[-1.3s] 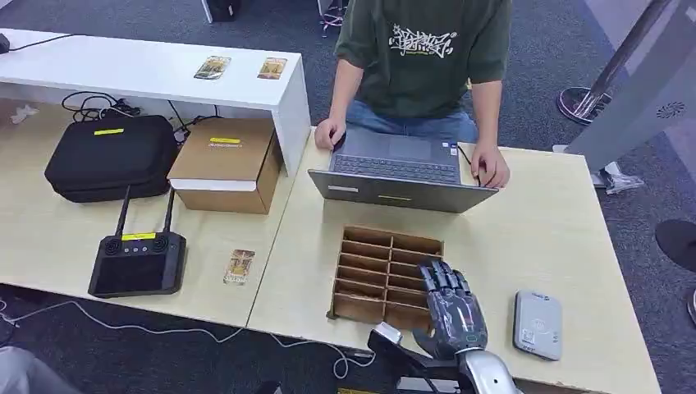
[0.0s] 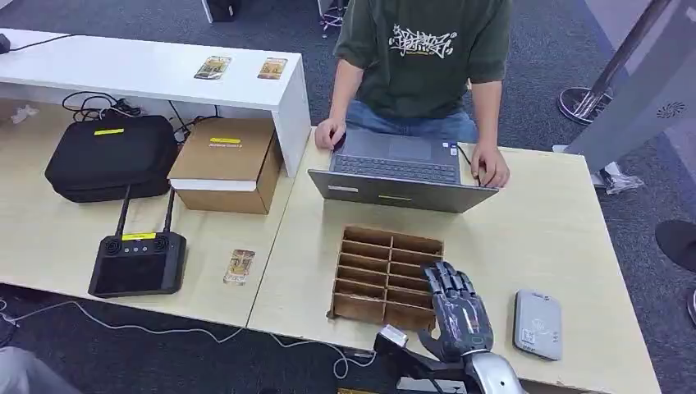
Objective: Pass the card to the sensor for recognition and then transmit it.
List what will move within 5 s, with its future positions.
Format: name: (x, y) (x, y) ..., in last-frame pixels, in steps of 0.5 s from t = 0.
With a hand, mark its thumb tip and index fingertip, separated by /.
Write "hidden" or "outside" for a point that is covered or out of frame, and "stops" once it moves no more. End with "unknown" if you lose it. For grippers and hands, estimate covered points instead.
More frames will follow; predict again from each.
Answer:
robot hand: (420, 333)/(427, 269) (419, 333)/(426, 269) (416, 327)/(421, 262) (414, 327)/(420, 263) (413, 334)/(418, 270) (413, 337)/(418, 275) (412, 334)/(418, 271) (410, 333)/(417, 271) (416, 320)/(417, 289) (423, 309)/(421, 299) (429, 306)/(428, 296)

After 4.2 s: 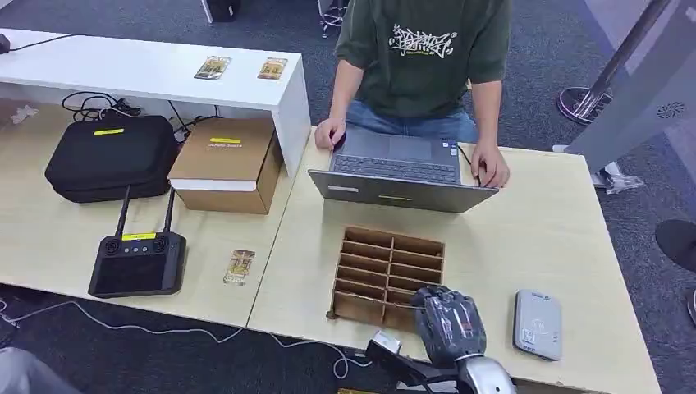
gold printed card: (416, 307) (421, 303) (426, 300) (440, 289) (468, 281) (515, 274) (572, 253) (575, 197) (505, 102) (475, 73) (427, 68)
robot hand: (420, 311)/(418, 300) (426, 308)/(424, 297) (432, 304)/(430, 294) (445, 296)/(445, 286) (473, 291)/(472, 282) (521, 288)/(520, 280) (581, 272)/(583, 266) (586, 215)/(589, 208) (519, 112)/(519, 103) (488, 84)/(491, 69) (485, 106)/(497, 62)
human hand on the left: (335, 140)/(331, 148) (335, 140)/(331, 148) (335, 140)/(331, 148) (334, 140)/(330, 149) (362, 135)/(358, 146) (420, 124)/(416, 138) (421, 129)/(416, 142) (449, 116)/(443, 134) (497, 82)/(489, 104) (465, 65)/(458, 73) (419, 57)/(414, 67)

